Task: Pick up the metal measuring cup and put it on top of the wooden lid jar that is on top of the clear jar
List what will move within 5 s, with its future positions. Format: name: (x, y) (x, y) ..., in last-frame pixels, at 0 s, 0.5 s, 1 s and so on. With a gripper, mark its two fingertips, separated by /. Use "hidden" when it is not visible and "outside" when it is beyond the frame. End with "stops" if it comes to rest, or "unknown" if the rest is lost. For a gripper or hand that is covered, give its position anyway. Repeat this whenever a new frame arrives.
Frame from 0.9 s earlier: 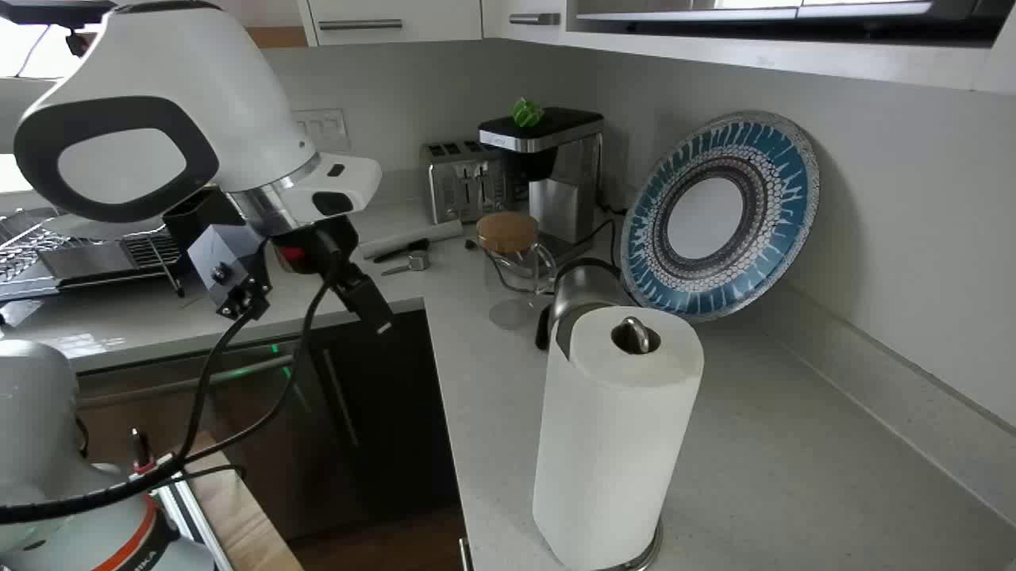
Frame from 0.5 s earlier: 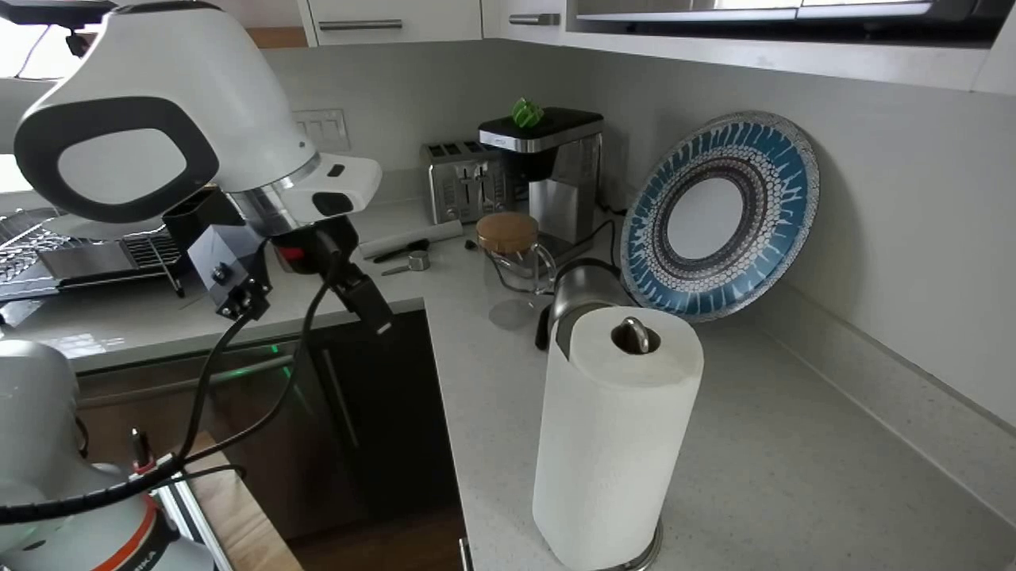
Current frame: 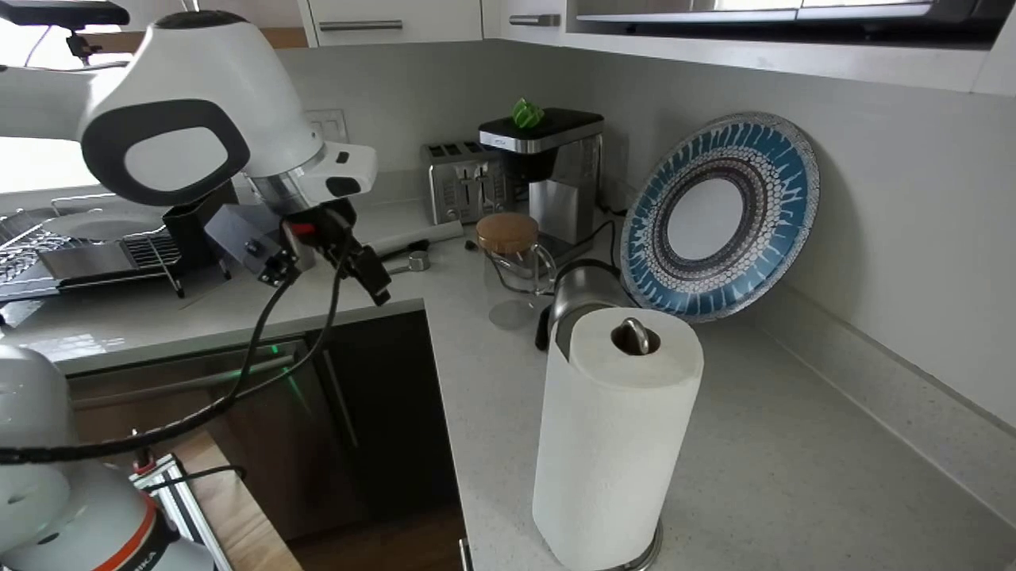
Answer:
metal measuring cup: (414, 262) (414, 262) (414, 262) (414, 262) (414, 262) (415, 262) (416, 262) (417, 262) (422, 247) (442, 229) (455, 214)
gripper: (386, 303)/(352, 279) (387, 271)/(356, 255) (395, 275)/(374, 258) (412, 265)/(398, 248) (415, 261)/(400, 244) (417, 258)/(401, 243) (423, 265)/(412, 256) (424, 264)/(415, 256) (421, 247)/(412, 240) (444, 236)/(440, 227) (454, 216)/(451, 207)

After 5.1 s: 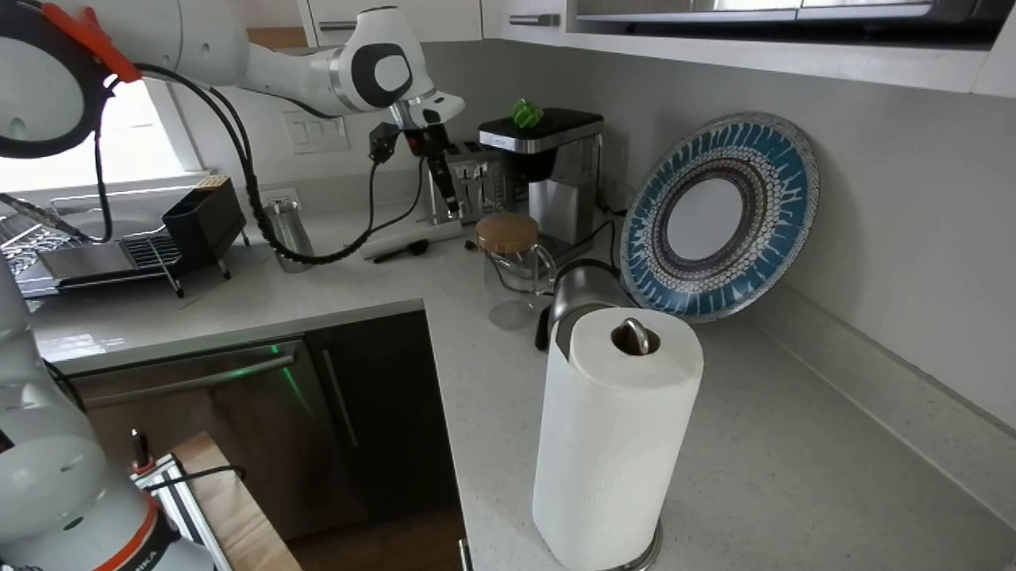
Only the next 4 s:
metal measuring cup: (457, 213) (468, 203) (479, 194) (491, 190) (500, 203) (503, 214) stops
gripper: (457, 209)/(453, 200) (456, 183)/(456, 174) (464, 182)/(466, 172) (486, 188)/(491, 177) (493, 205)/(499, 194) (493, 218)/(502, 206) (497, 217)/(506, 204) (498, 219)/(507, 206) (494, 216)/(509, 192)

